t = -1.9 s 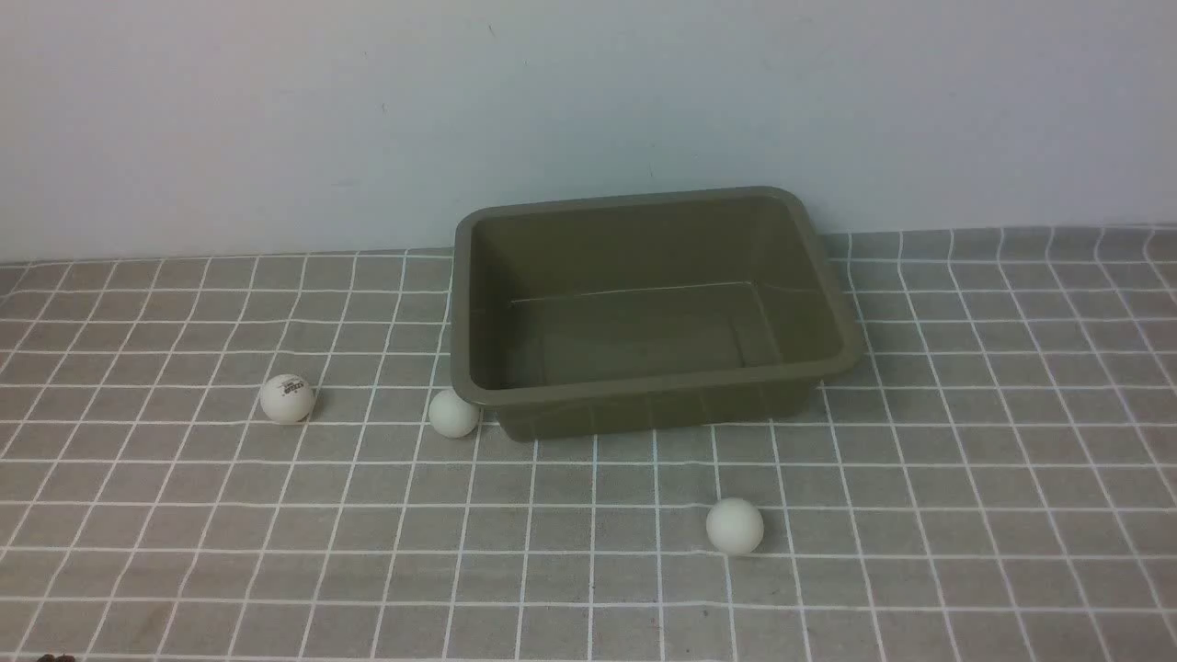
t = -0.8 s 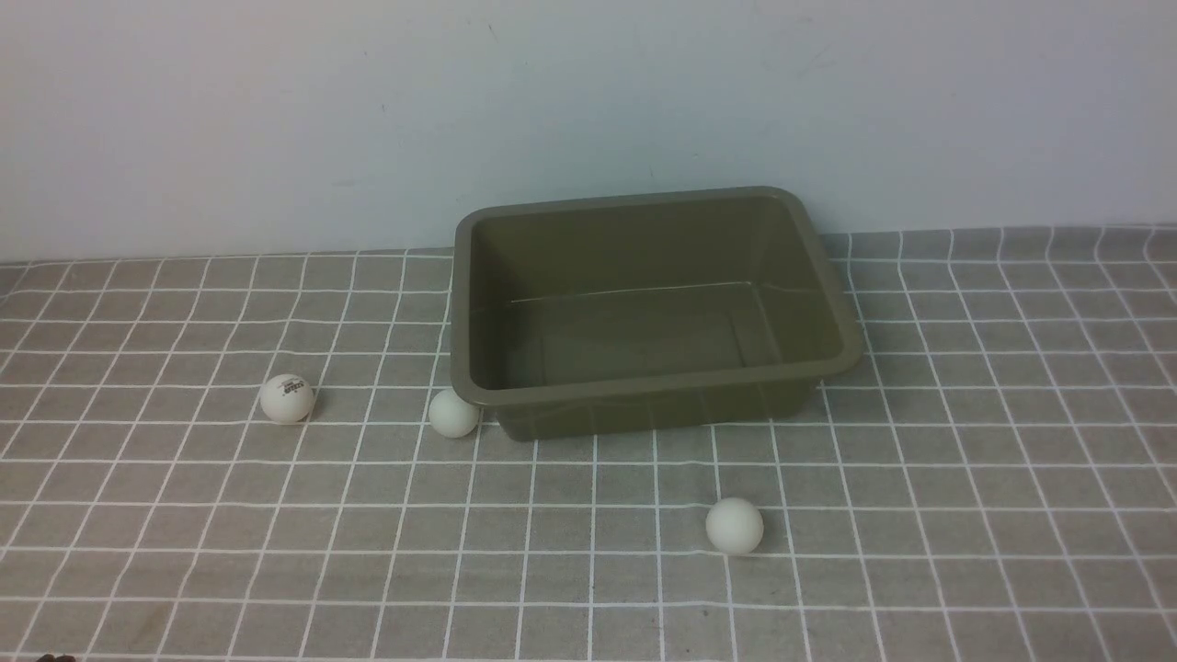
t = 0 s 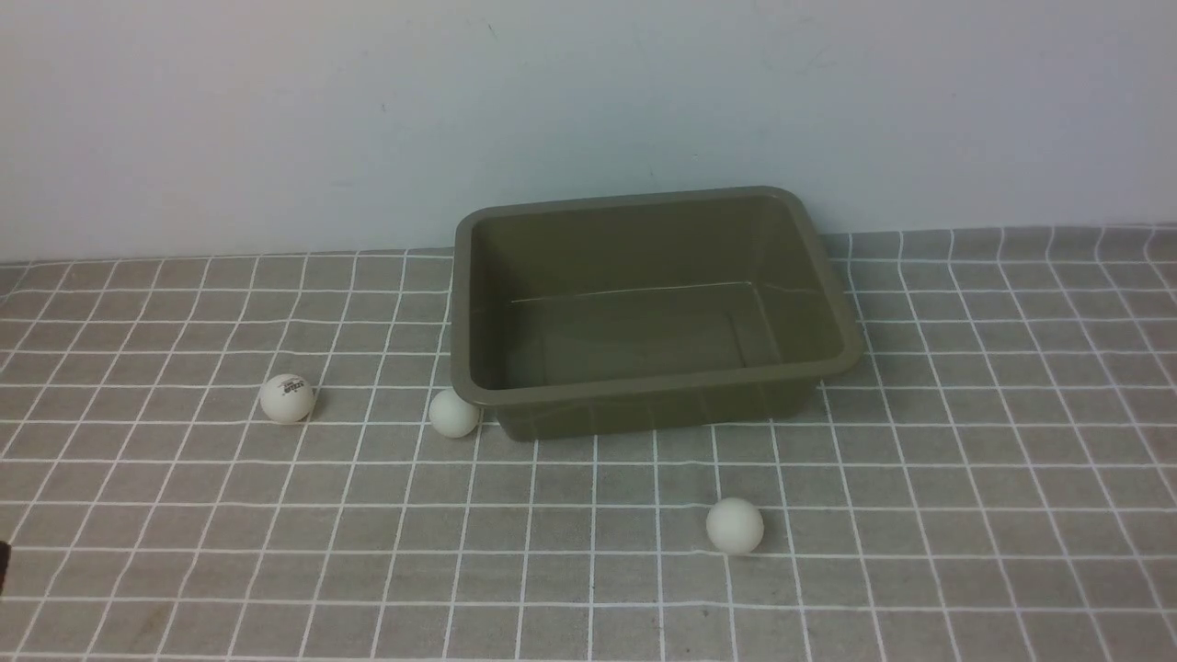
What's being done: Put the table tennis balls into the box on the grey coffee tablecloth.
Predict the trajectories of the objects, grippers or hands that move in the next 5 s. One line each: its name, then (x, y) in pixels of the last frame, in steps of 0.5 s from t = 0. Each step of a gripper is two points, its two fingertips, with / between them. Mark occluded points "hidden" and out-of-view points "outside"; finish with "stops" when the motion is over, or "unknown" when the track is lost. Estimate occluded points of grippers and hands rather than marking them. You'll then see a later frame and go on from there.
white table tennis ball with logo: (287, 399) (287, 399) (287, 399) (287, 399) (287, 399) (293, 399) (379, 397) (484, 394) (572, 396) (583, 393) (605, 407)
robot's left gripper: outside outside outside (204, 367)/(205, 367) (250, 356)/(313, 364) (276, 399)/(330, 405) (306, 285)/(354, 287) (550, 310)/(604, 321) (348, 317)/(354, 318) (395, 378)/(406, 382) (434, 402)/(478, 425)
robot's right gripper: outside outside outside outside outside outside outside (1161, 533)/(1162, 533) stops

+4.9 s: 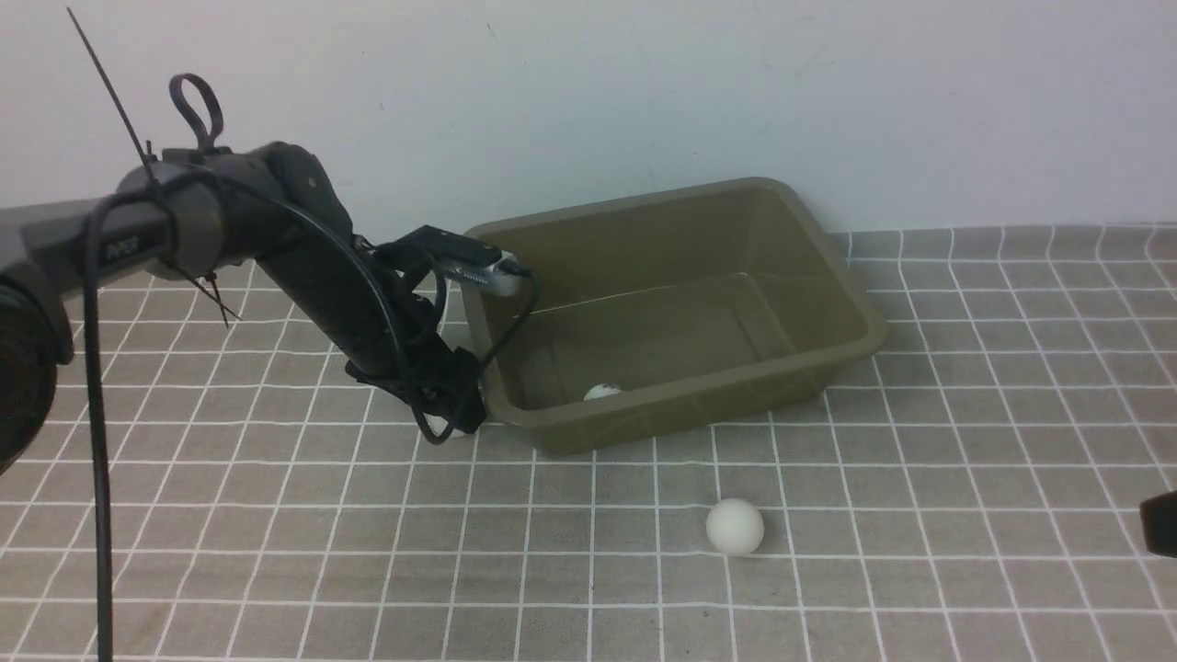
white table tennis ball with logo: (603, 406) (612, 407) (624, 407) (649, 401) (696, 397) (730, 395) (722, 402) (699, 409) (669, 409) (641, 405) (638, 406)
white table tennis ball: hidden hidden hidden (536, 359) (506, 322) hidden (480, 311) stops
olive green plastic box: (669, 314) (670, 315) (671, 316) (667, 318) (648, 324) (640, 326) (620, 329) (607, 331) stops
robot's left gripper: (430, 402)/(473, 425) (409, 419)/(437, 439) (512, 245)/(553, 257) (533, 345)/(595, 360) (459, 310)/(459, 310) (534, 341)/(534, 341) (463, 356)/(463, 356) (523, 223)/(523, 223) (332, 325)/(332, 325) (245, 414)/(245, 414) (245, 415)/(245, 415)
robot's right gripper: (1156, 527)/(1157, 527) (1151, 525)/(1152, 525) (1148, 499)/(1149, 500) (1148, 499)/(1149, 499) (1138, 495)/(1138, 496) (1131, 493)/(1132, 493) (1130, 519)/(1131, 519) (989, 503)/(991, 503) (725, 518)/(789, 489) (710, 554)/(753, 531) (717, 374)/(769, 357)

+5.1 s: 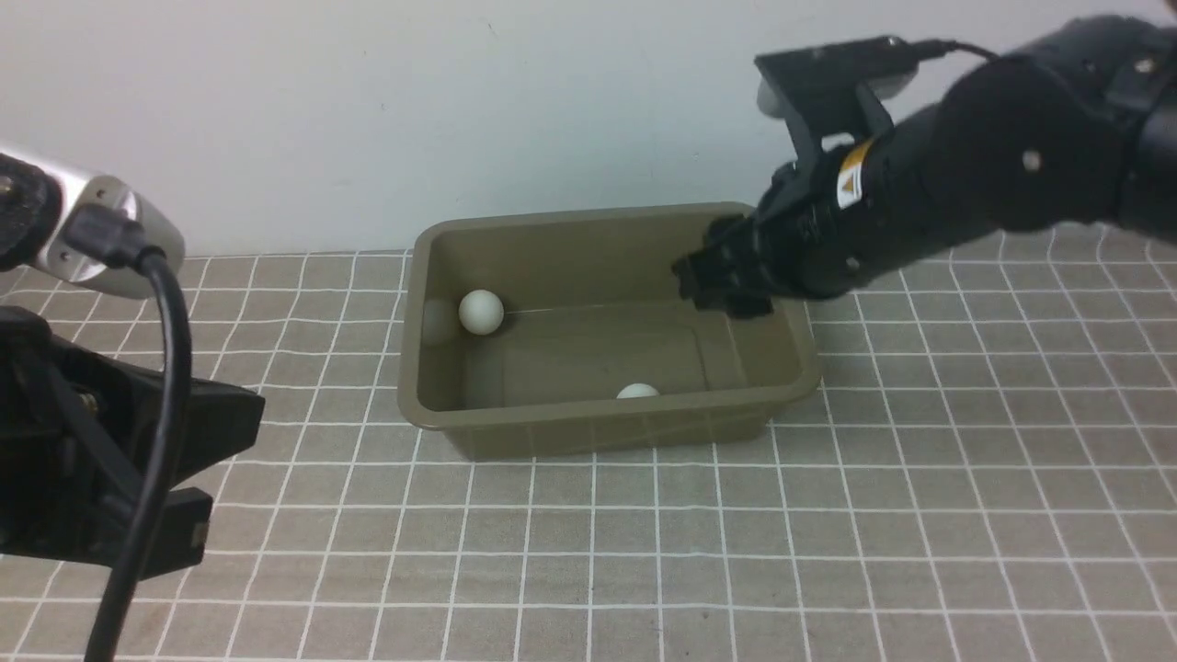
white table tennis ball with logo: (638, 406) (628, 410) (569, 416) (519, 418) (506, 423) (517, 422) (544, 417) (570, 413) (584, 409) (577, 410) (558, 411)
white table tennis ball: hidden (676, 340) (716, 318) (722, 349) (725, 357) (722, 355) (715, 347) stops
robot's left gripper: (245, 416)/(245, 416) (241, 448)/(241, 448) (241, 448)/(241, 448) (250, 448)/(250, 448) (158, 416)/(158, 416) (10, 383)/(10, 383) (13, 402)/(13, 402) outside outside stops
robot's right gripper: (710, 285)/(763, 273) (636, 272)/(720, 251) (901, 126)/(903, 126) outside outside outside outside outside outside outside outside

